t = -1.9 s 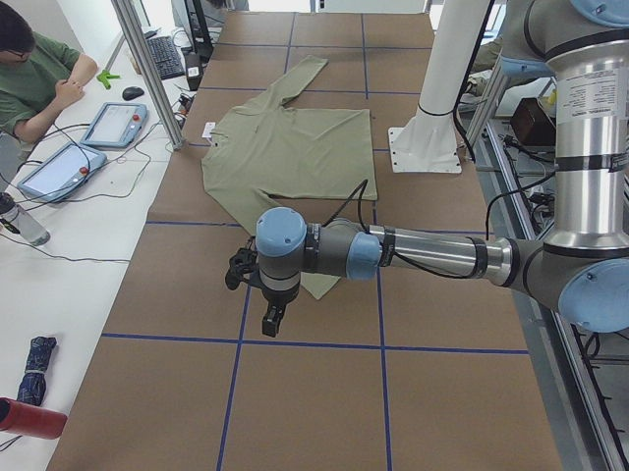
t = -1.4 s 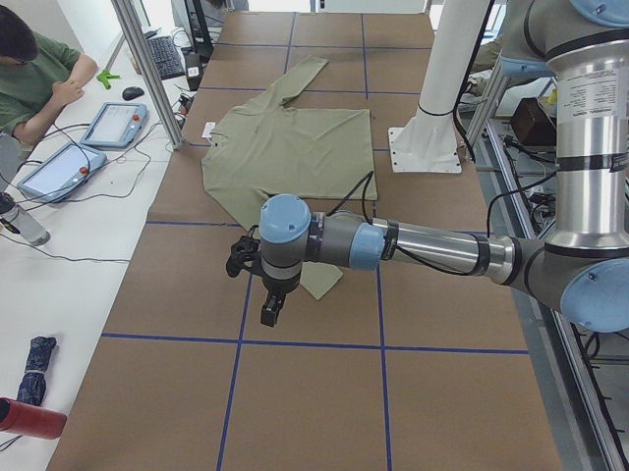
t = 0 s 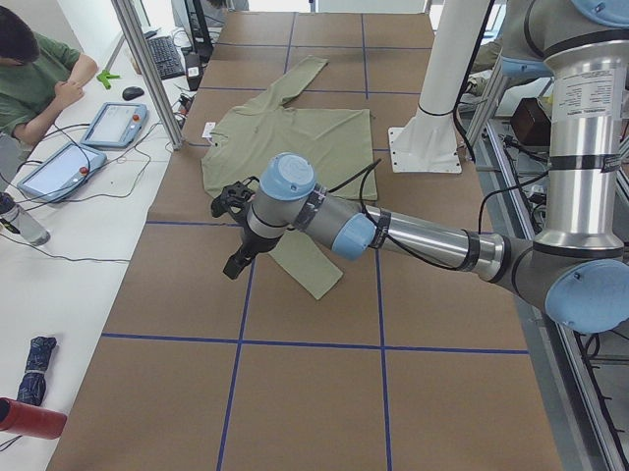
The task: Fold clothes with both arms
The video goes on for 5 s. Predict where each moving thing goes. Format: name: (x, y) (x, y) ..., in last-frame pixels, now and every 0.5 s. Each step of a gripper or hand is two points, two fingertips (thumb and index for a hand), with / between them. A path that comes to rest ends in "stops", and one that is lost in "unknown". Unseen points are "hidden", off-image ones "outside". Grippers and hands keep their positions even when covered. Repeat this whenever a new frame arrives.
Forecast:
robot's right gripper: (309, 6)/outside (305, 27)/(306, 21) (305, 48)/(308, 44) (308, 57)/(310, 52) (308, 59)/(311, 54) (309, 60)/(311, 55) (307, 61)/(309, 57) (305, 59)/(305, 58) (301, 48)/(301, 48) (287, 34)/(288, 33) (264, 38)/(265, 37)

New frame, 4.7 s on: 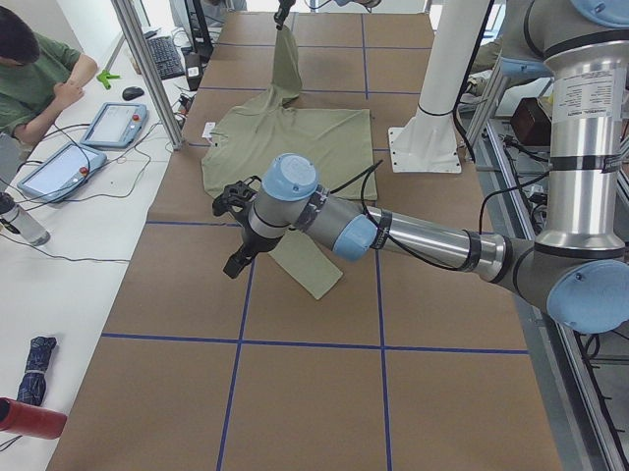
robot's left gripper: (234, 273)/(259, 249) (234, 275)/(259, 250) (234, 275)/(259, 250) (234, 275)/(259, 251) (234, 276)/(259, 251) (224, 263)/(248, 237) (224, 236)/(248, 214) (262, 240)/(280, 218) (301, 264)/(318, 245) (323, 276)/(337, 258) (333, 282)/(346, 266)
robot's right gripper: (280, 30)/(280, 30) (254, 52)/(255, 52) (237, 103)/(238, 103) (240, 126)/(240, 126) (242, 136)/(248, 131) (227, 116)/(242, 104) (226, 59)/(233, 47) (254, 22)/(254, 12) (280, 9)/(277, 0) (283, 6)/outside (284, 6)/outside

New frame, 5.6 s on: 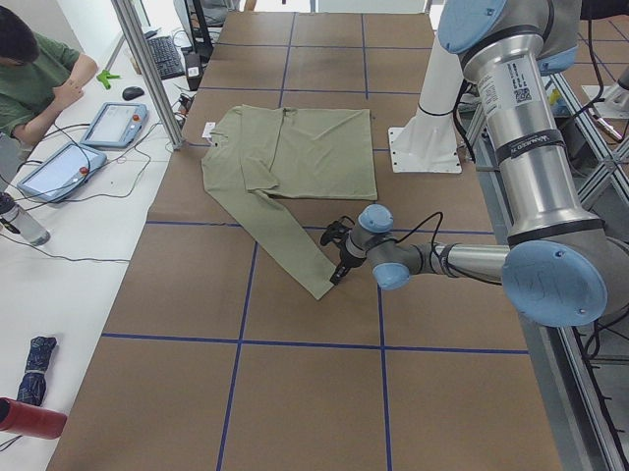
olive green long-sleeve shirt: (282, 165) (282, 164) (281, 163) (281, 161) (280, 157) (280, 154) stops
robot's left gripper: (333, 282)/(344, 268) (336, 279)/(340, 273) (332, 265)/(332, 265) (283, 220)/(284, 220) (245, 162)/(245, 162) (235, 121)/(235, 121) (265, 103)/(265, 103) (288, 105)/(288, 104) (292, 104)/(294, 101) (280, 112)/(291, 99) (259, 135)/(273, 121)
robot's right gripper: (284, 6)/outside (284, 6)/outside (285, 7)/outside (290, 7)/outside (291, 7)/outside (291, 7)/outside (291, 6)/outside (292, 5)/outside (291, 5)/outside (288, 6)/outside (277, 28)/(275, 20)

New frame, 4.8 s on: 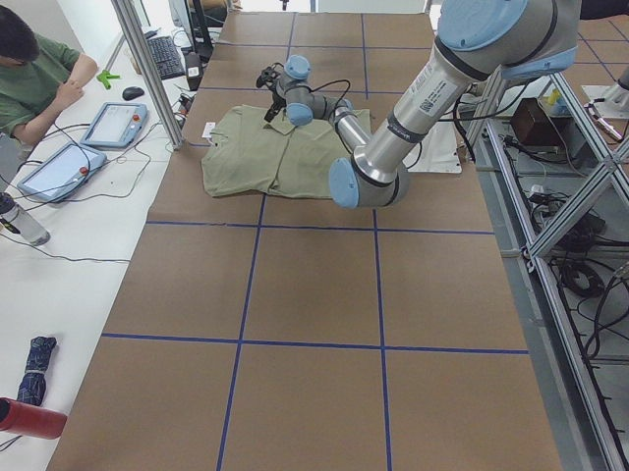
hand on the left: (71, 82)/(83, 90) (73, 79)/(84, 88) (75, 76)/(86, 85) (85, 75)/(95, 82) (102, 75)/(111, 80) (109, 75)/(117, 80) stops
hand on the right: (62, 83)/(65, 92) (54, 81)/(56, 91) (46, 79)/(47, 90) (39, 64)/(38, 69) (34, 35)/(29, 30) (32, 22)/(25, 14) (32, 21)/(25, 12) (32, 19)/(25, 11) (35, 24)/(28, 17) (38, 31)/(32, 25) (40, 31)/(34, 26)
robot's left gripper: (265, 125)/(278, 110) (250, 154)/(267, 140) (246, 176)/(265, 161) (251, 184)/(271, 168) stops
robot's right gripper: (282, 16)/(279, 7) (272, 57)/(272, 47) (270, 99)/(272, 85) (273, 128)/(274, 113) (282, 136)/(282, 122) (284, 137)/(284, 125) (284, 137)/(284, 126) (284, 132)/(284, 131) (275, 113)/(275, 112) (271, 97)/(271, 96) (268, 104)/(267, 94)

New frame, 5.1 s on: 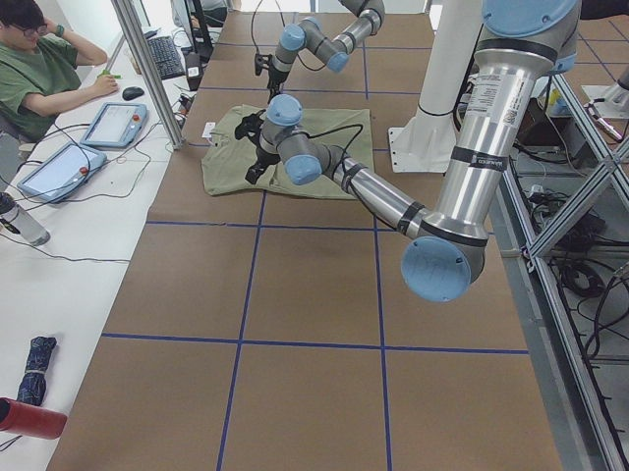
hand on the left: (109, 75)/(117, 80) (109, 75)/(117, 80) (108, 74)/(116, 79) (108, 75)/(117, 79) (109, 77)/(117, 81) (109, 79)/(118, 83) (109, 79)/(118, 83) (109, 78)/(117, 83) (108, 77)/(116, 82) (107, 76)/(115, 81) (92, 74)/(100, 81)
hand on the right: (40, 31)/(34, 26) (39, 21)/(33, 9) (49, 11)/(49, 1) (53, 11)/(57, 2) (49, 10)/(49, 1) (45, 9)/(41, 1) (46, 11)/(43, 4) (48, 18)/(45, 11) (51, 31)/(47, 24) (53, 43)/(49, 37) (77, 81)/(75, 93)
robot's left gripper: (253, 182)/(271, 165) (269, 176)/(280, 154) (316, 173)/(319, 148) (353, 183)/(349, 163) (367, 195)/(361, 178) (369, 198)/(364, 181) (370, 199)/(365, 183) (372, 200)/(367, 185) (372, 198)/(368, 186) (370, 190)/(370, 189) (370, 175)/(369, 174)
robot's right gripper: (268, 104)/(267, 92) (289, 86)/(294, 77) (322, 84)/(328, 82) (341, 93)/(348, 92) (342, 94)/(350, 93) (342, 94)/(350, 93) (343, 94)/(350, 93) (343, 94)/(351, 93) (343, 94)/(351, 93) (346, 98)/(354, 97) (354, 107)/(362, 105)

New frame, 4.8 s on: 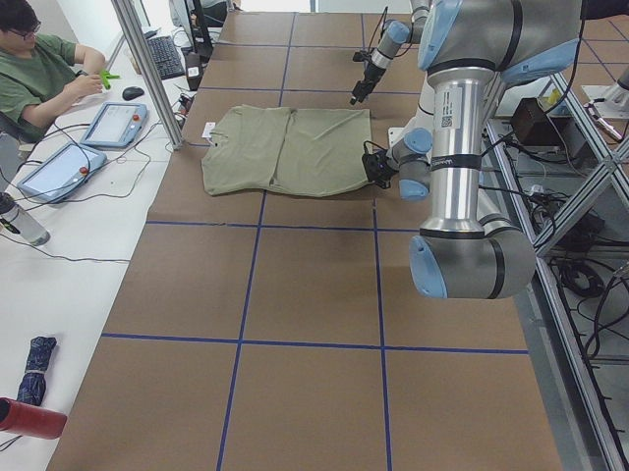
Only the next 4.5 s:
olive green long-sleeve shirt: (284, 149) (284, 148) (284, 148) (284, 148) (284, 148) (284, 147) (285, 146) (287, 144) (305, 138) (297, 144)
hand on the right: (79, 77)/(78, 88) (74, 89)/(72, 100) (72, 94)/(69, 104) stops
robot's left gripper: (370, 182)/(369, 181) (370, 169)/(370, 168) (370, 167)/(370, 166) (370, 167)/(370, 166) (370, 166)/(370, 165) (370, 166)/(370, 165) (370, 166)/(370, 165) (377, 150)/(377, 149) (386, 111)/(386, 110) (344, 119)/(344, 118)
robot's right gripper: (350, 104)/(357, 102) (358, 108)/(365, 105) (358, 108)/(365, 105) (358, 111)/(365, 108) (359, 112)/(365, 108) (359, 113)/(363, 110) (360, 112)/(361, 112) (361, 92)/(361, 92) (367, 57)/(368, 57) (344, 56)/(344, 56)

